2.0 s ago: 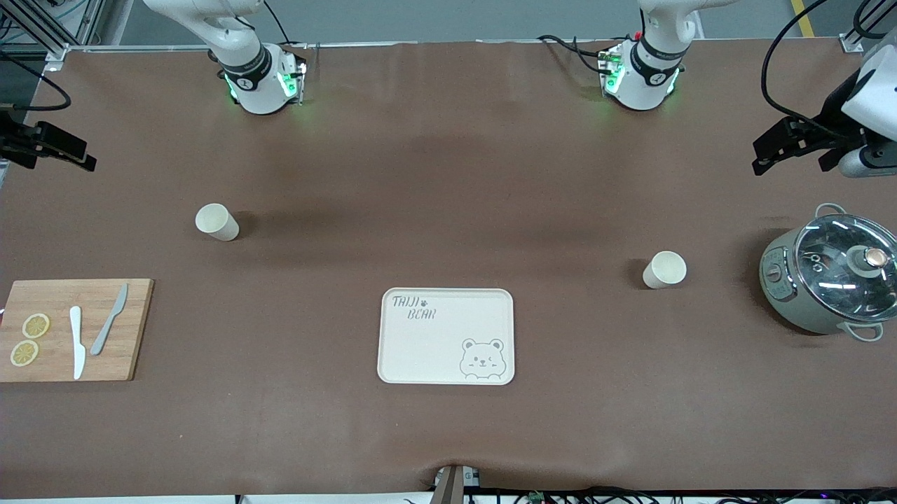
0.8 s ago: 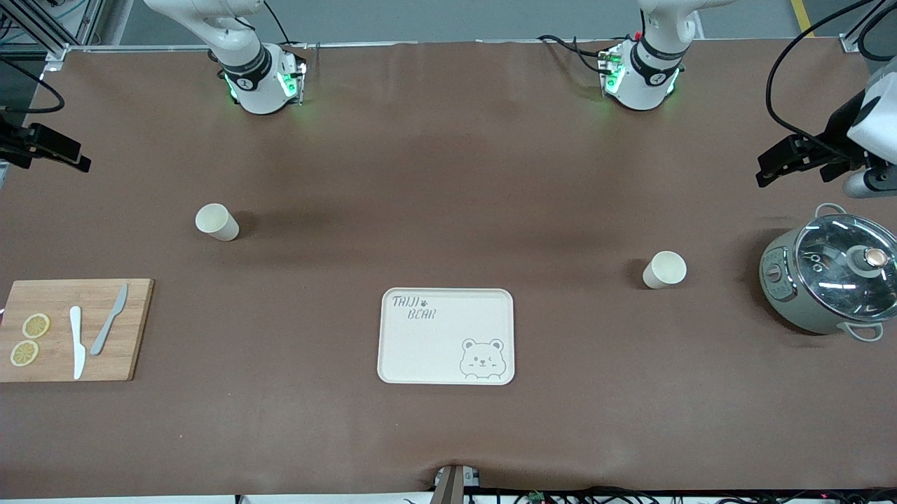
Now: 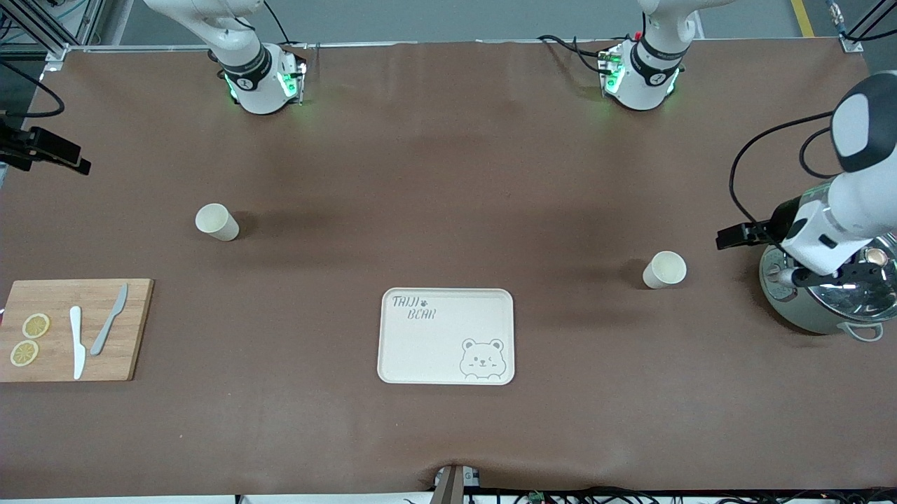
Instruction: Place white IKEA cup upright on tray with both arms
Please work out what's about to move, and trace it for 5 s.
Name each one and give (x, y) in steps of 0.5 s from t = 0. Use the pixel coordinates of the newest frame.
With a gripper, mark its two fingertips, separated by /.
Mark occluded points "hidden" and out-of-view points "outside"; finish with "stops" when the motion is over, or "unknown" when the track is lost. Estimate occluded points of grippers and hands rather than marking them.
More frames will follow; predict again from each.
white cup: (664, 270) (664, 270) (664, 270) (664, 270) (663, 272) (656, 281) (650, 289) (616, 302) (554, 314) (507, 319) (492, 321)
robot's left gripper: (719, 245)/(766, 241) (688, 263)/(729, 259) (679, 268)/(716, 264) (671, 268)/(703, 265) (670, 272)/(686, 270) (680, 277)/(681, 277) (677, 291)/(679, 290) (632, 300)/(633, 299) (565, 309)/(567, 308) (516, 315)/(517, 314) (500, 314)/(501, 314)
robot's right gripper: (29, 165)/(84, 168) (35, 172)/(88, 175) (41, 177)/(93, 180) (43, 179)/(96, 182) (55, 186)/(105, 190) (87, 200)/(132, 204) (109, 212)/(151, 217) (124, 222)/(162, 225) (152, 219)/(187, 221) (162, 220)/(197, 222) (177, 220)/(203, 222)

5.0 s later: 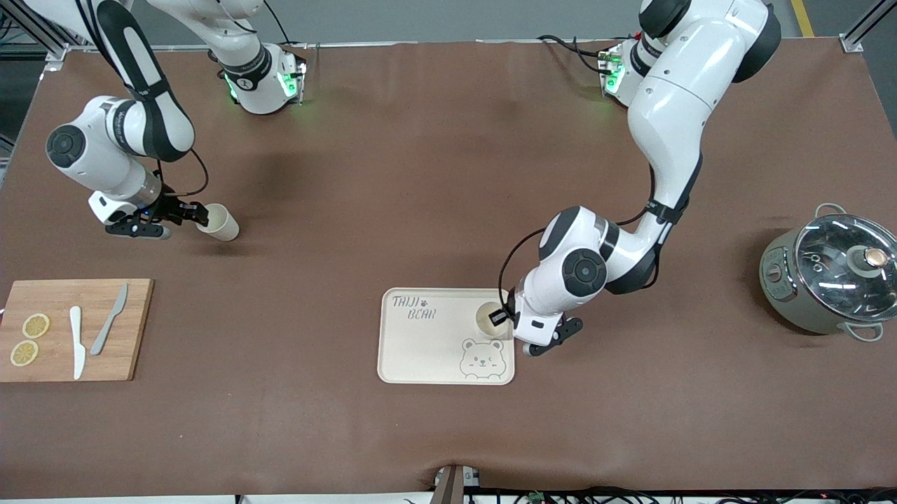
white cup: (216, 221) (214, 224) (212, 227) (221, 239) (253, 263) (301, 284) (352, 300) (380, 307) (394, 309) stops
robot's left gripper: (500, 314)/(501, 314) (499, 317)/(506, 313) (498, 334)/(529, 317) (582, 331)/(620, 308) (662, 300)/(706, 279) (724, 263)/(776, 249) (767, 235)/(825, 223) (742, 203)/(799, 194) (737, 180)/(796, 175) (746, 174)/(806, 169) (746, 175)/(805, 170)
robot's right gripper: (177, 220)/(203, 222) (194, 221)/(196, 221) (196, 223)/(197, 223) (193, 235)/(194, 235) (230, 258)/(231, 258) (291, 285)/(292, 285) (341, 299)/(342, 299) (376, 300)/(377, 300) (386, 300)/(387, 301) (382, 299)/(390, 305) (370, 288)/(400, 308)

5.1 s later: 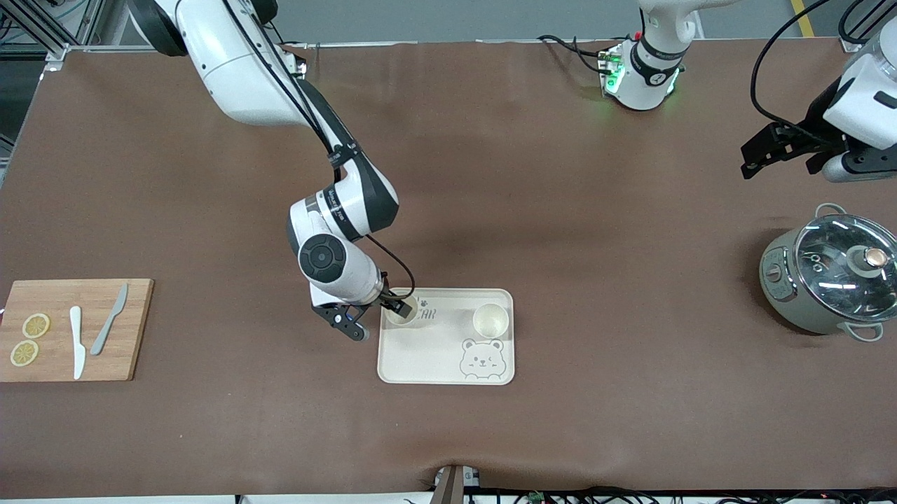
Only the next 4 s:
robot's right gripper: (370, 287)/(401, 308) (364, 281)/(397, 303) (335, 273)/(370, 297) (282, 250)/(322, 273) (214, 223)/(258, 240) (128, 205)/(177, 216) (44, 185)/(96, 184) (37, 152)/(92, 147) unknown

